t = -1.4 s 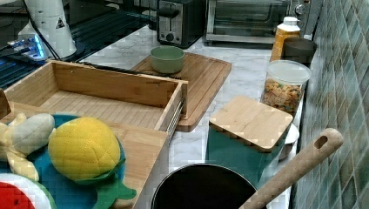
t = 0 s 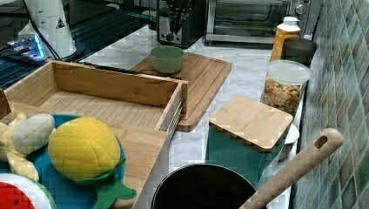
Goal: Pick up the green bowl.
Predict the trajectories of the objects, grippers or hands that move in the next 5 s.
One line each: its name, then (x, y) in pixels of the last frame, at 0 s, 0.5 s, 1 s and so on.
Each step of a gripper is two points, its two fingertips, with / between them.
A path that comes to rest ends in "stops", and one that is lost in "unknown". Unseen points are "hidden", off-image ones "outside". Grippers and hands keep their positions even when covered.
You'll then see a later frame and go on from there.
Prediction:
green bowl: (167, 59) (167, 59) (167, 59) (167, 59) (167, 59) (167, 59) (167, 59) (167, 59) (167, 58) (166, 56) (174, 34)
robot gripper: (174, 35)/(176, 35) (157, 30)/(177, 31) (145, 32)/(175, 33) (141, 44)/(171, 45) (139, 54)/(168, 53) (141, 60)/(170, 58) (142, 63)/(170, 59) (146, 66)/(166, 61) (148, 64)/(159, 61) (148, 61)/(153, 59) (156, 38)/(160, 36)

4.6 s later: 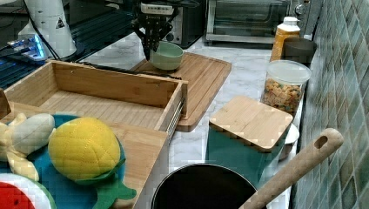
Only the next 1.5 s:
green bowl: (166, 55) (176, 29) (183, 13) hidden
robot gripper: (148, 61)/(152, 59) (158, 32)/(162, 31) (164, 14)/(168, 14) outside

